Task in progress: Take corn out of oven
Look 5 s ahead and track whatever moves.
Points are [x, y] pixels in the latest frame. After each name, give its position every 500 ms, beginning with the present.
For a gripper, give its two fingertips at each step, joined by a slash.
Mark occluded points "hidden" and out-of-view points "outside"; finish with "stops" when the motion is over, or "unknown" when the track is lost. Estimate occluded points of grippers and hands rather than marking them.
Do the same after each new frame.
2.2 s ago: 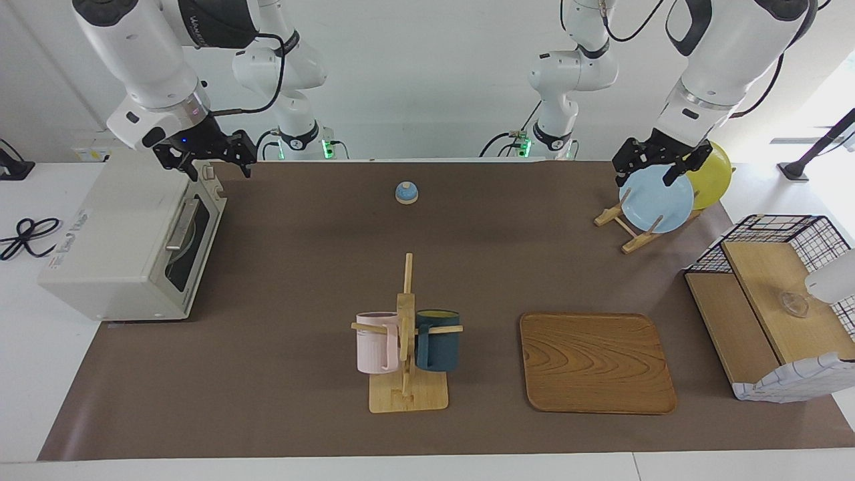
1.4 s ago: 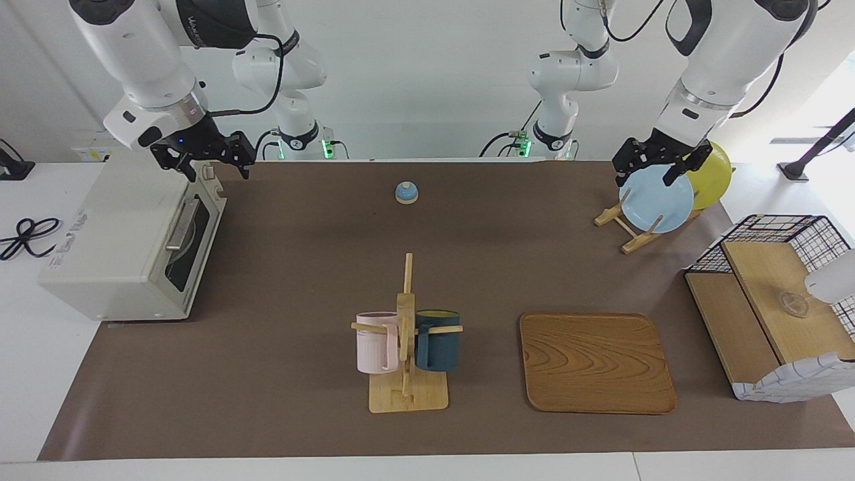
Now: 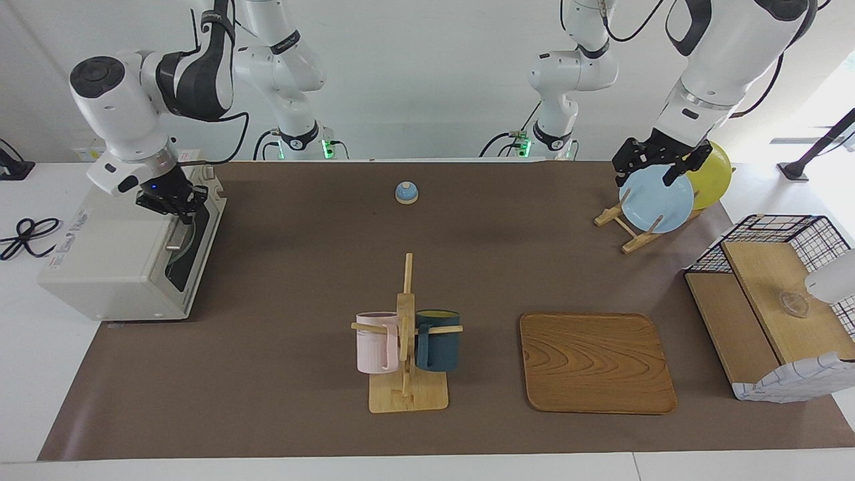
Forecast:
toaster oven door: [188, 247] [188, 247] [190, 247] [200, 250] [212, 252] [225, 255] [229, 259] stops
robot's right gripper: [186, 221]/[187, 221] [182, 224]/[182, 224] [190, 225]/[190, 225] [208, 229]/[208, 229] [236, 241]/[237, 241] [255, 255]/[256, 255] [263, 262]/[264, 262] [272, 273]/[272, 273] [279, 274]/[280, 274] [295, 265]/[298, 265] [246, 240]/[267, 242]

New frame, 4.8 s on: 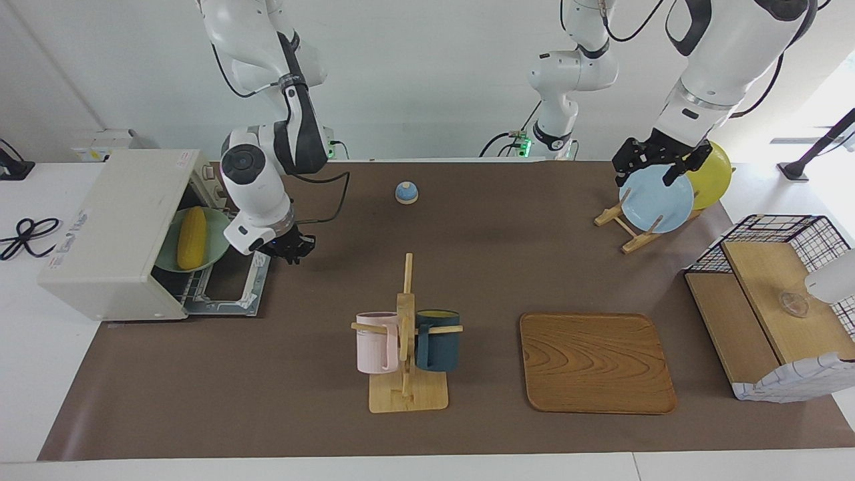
pale green plate: [194, 240] [194, 240] [194, 240] [194, 240] [194, 240] [194, 240] [202, 236] [223, 234] [265, 229] [327, 230] [369, 240]
yellow corn cob: [192, 238] [192, 238] [192, 238] [192, 238] [192, 238] [192, 238] [196, 233] [218, 229] [260, 224] [323, 227] [365, 237]
robot's right gripper: [269, 250]/[286, 250] [231, 236]/[254, 240] [223, 232]/[248, 238] [222, 234]/[245, 240] [222, 234]/[245, 240] [223, 233]/[238, 237] [241, 234]/[243, 234] [266, 228]/[268, 228] [315, 220]/[316, 220] [370, 220]/[370, 220] [405, 240]/[406, 240]

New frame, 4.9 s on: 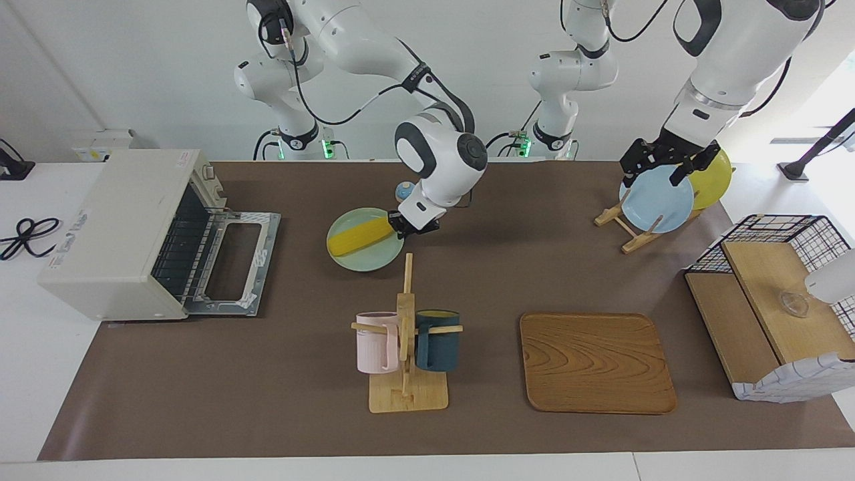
pale green plate: [365, 239] [393, 242] stops
yellow corn cob: [361, 237] [388, 239] [394, 243] stops
robot's left gripper: [632, 184]/[676, 182] [642, 186]/[685, 183] [646, 187]/[689, 184] [647, 188]/[690, 185] [642, 191]/[686, 191] [599, 194]/[643, 200] [560, 194]/[601, 207] [479, 199]/[513, 219] [420, 209]/[450, 230] [386, 220]/[414, 241] [385, 233]/[413, 254]
robot's right gripper: [402, 239]/[403, 239] [424, 236]/[425, 236] [429, 243]/[430, 243] [419, 242]/[443, 243] [405, 234]/[439, 237] [345, 227]/[369, 229] [320, 227]/[320, 227] [300, 233]/[301, 233] [285, 235]/[286, 235] [279, 238]/[280, 238] [276, 236]/[277, 236]

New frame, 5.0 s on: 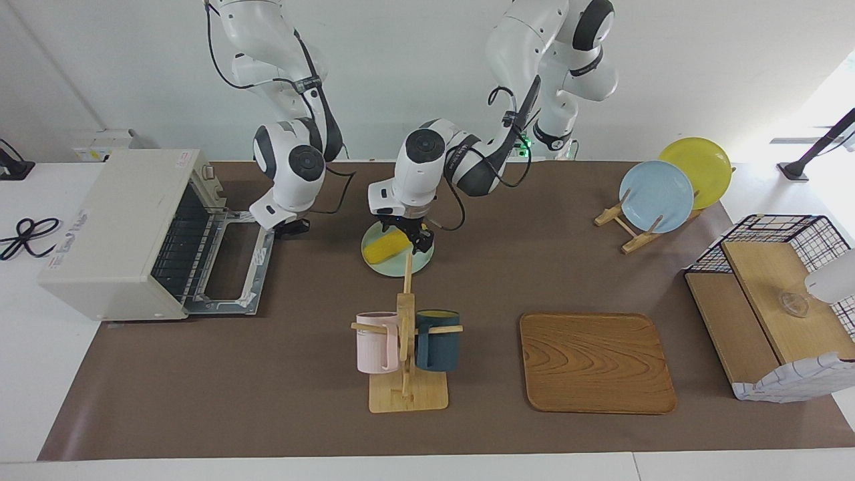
toaster oven door: [232, 262] [224, 256] [203, 247] [193, 247] stops
yellow corn cob: [394, 243] [394, 243] [394, 243] [394, 244] [394, 246] [394, 247] [430, 253] [502, 280] [567, 310] [591, 337] [606, 354]
robot's left gripper: [385, 233]/[413, 254] [385, 235]/[412, 255] [383, 234]/[409, 254] [386, 238]/[412, 257] [390, 244]/[405, 254] [387, 243]/[404, 253] [418, 242]/[437, 251] [488, 273]/[510, 277] [552, 311]/[574, 312] [587, 348]/[609, 347] [591, 356]/[612, 353]
robot's right gripper: [277, 237]/[277, 237] [263, 225]/[263, 225] [231, 206]/[232, 206] [199, 196]/[199, 196] [196, 195]/[197, 195] [198, 193]/[198, 193] [214, 184]/[228, 183] [209, 182]/[254, 177] [220, 180]/[266, 174] [218, 190]/[266, 183] [212, 185]/[260, 179]

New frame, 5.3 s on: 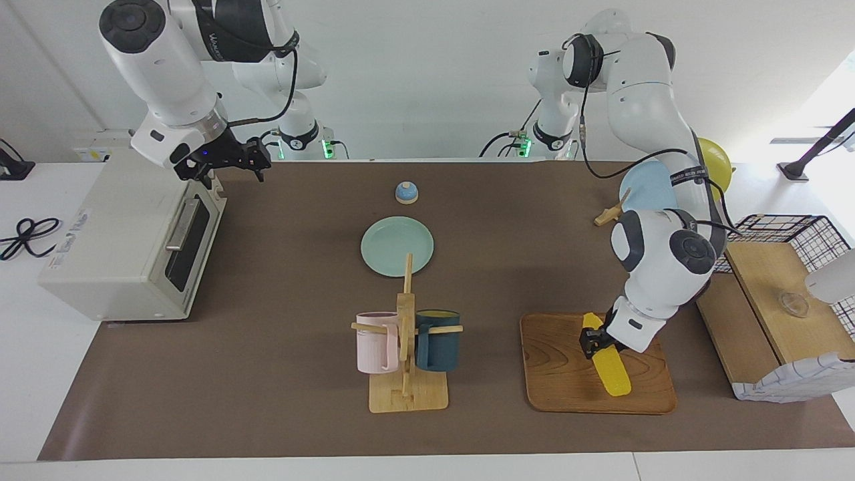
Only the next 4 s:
robot's left gripper: [584, 361]/[605, 358] [584, 365]/[609, 364] [587, 359]/[626, 357] [636, 291]/[678, 287] [646, 213]/[690, 209] [635, 188]/[675, 185] [624, 188]/[666, 184] stops

